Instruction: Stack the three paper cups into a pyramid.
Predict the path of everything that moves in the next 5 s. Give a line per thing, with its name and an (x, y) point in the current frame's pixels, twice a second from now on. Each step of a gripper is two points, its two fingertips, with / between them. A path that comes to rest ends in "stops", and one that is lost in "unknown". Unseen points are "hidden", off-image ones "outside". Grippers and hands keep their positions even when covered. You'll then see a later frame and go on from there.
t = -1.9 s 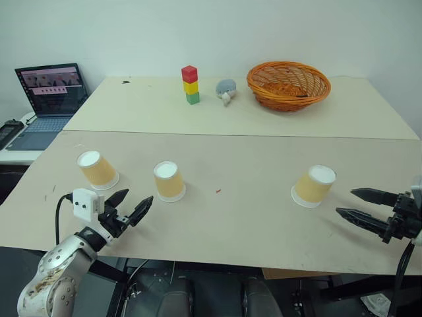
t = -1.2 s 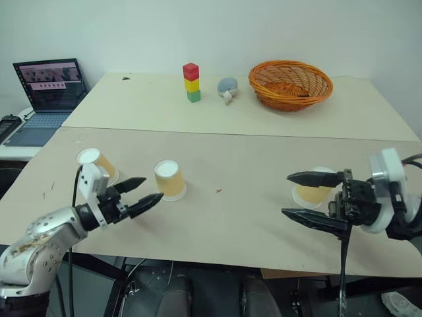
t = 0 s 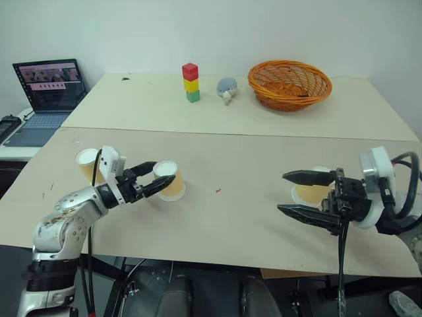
yellow paper cup: (169, 181) (191, 164) (216, 175) (232, 181) (237, 180) (241, 182) (241, 184) (244, 184) (248, 184) stops
yellow paper cup: (98, 168) (98, 168) (98, 168) (98, 168) (98, 168) (98, 168) (98, 168) (101, 167) (106, 164) stops
yellow paper cup: (313, 187) (313, 187) (313, 187) (313, 187) (313, 187) (313, 187) (313, 187) (316, 188) (321, 190) stops
left gripper: (158, 162)/(175, 176) (180, 144)/(198, 159) (211, 155)/(224, 172) (229, 160)/(240, 178) (235, 159)/(246, 178) (241, 157)/(250, 176) (207, 114)/(224, 124) (127, 91)/(150, 90) (75, 134)/(99, 126) (84, 142)/(110, 135) (89, 143)/(115, 137)
right gripper: (282, 176)/(277, 207) (284, 170)/(277, 200) (288, 170)/(280, 201) (292, 174)/(283, 204) (298, 182)/(288, 212) (301, 183)/(291, 213) (299, 182)/(289, 211) (290, 181)/(282, 210) (285, 180)/(277, 209) (286, 180)/(277, 208) (289, 180)/(280, 208)

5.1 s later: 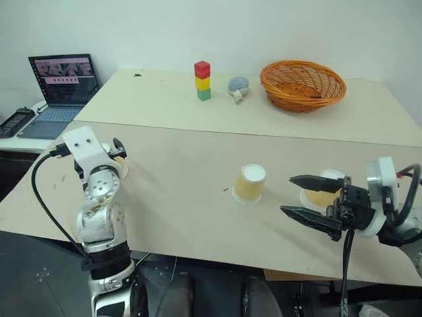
yellow paper cup: (108, 162) (109, 151) (111, 136) (212, 141) (209, 162) (214, 176) (213, 176) stops
yellow paper cup: (322, 190) (322, 190) (322, 190) (317, 188) (317, 188) (317, 188) (317, 188) (317, 188) (314, 186) stops
left gripper: (89, 143)/(115, 138) (93, 138)/(116, 134) (96, 129)/(115, 125) (200, 124)/(218, 139) (202, 143)/(214, 161) (209, 158)/(220, 175) (208, 159)/(219, 176) (216, 154)/(226, 176) (206, 81)/(214, 94) (225, 168)/(223, 204) (226, 163)/(227, 199)
right gripper: (289, 180)/(280, 207) (290, 178)/(281, 206) (291, 178)/(282, 205) (300, 178)/(290, 207) (310, 181)/(299, 210) (313, 182)/(300, 211) (314, 181)/(301, 209) (315, 182)/(303, 210) (324, 176)/(311, 202) (355, 176)/(334, 192) (342, 174)/(323, 187)

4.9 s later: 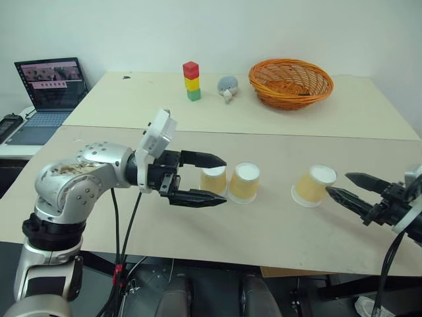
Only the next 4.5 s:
yellow paper cup: (314, 186) (314, 186) (311, 182) (282, 135) (241, 148) (231, 149) (229, 151) (230, 155) (230, 156) (233, 155)
left gripper: (227, 164)/(228, 200) (222, 161)/(224, 195) (206, 160)/(212, 190) (172, 165)/(181, 188) (181, 167)/(189, 191) (184, 165)/(193, 190) (185, 164)/(194, 188) (186, 163)/(195, 187) (157, 142)/(171, 154) (133, 134)/(151, 136)
right gripper: (345, 174)/(326, 188) (332, 172)/(313, 184) (326, 166)/(307, 176) (301, 112)/(284, 133) (250, 118)/(246, 148) (239, 121)/(234, 147) (235, 124)/(231, 149) (237, 122)/(240, 145) (301, 110)/(293, 127) (348, 119)/(328, 127)

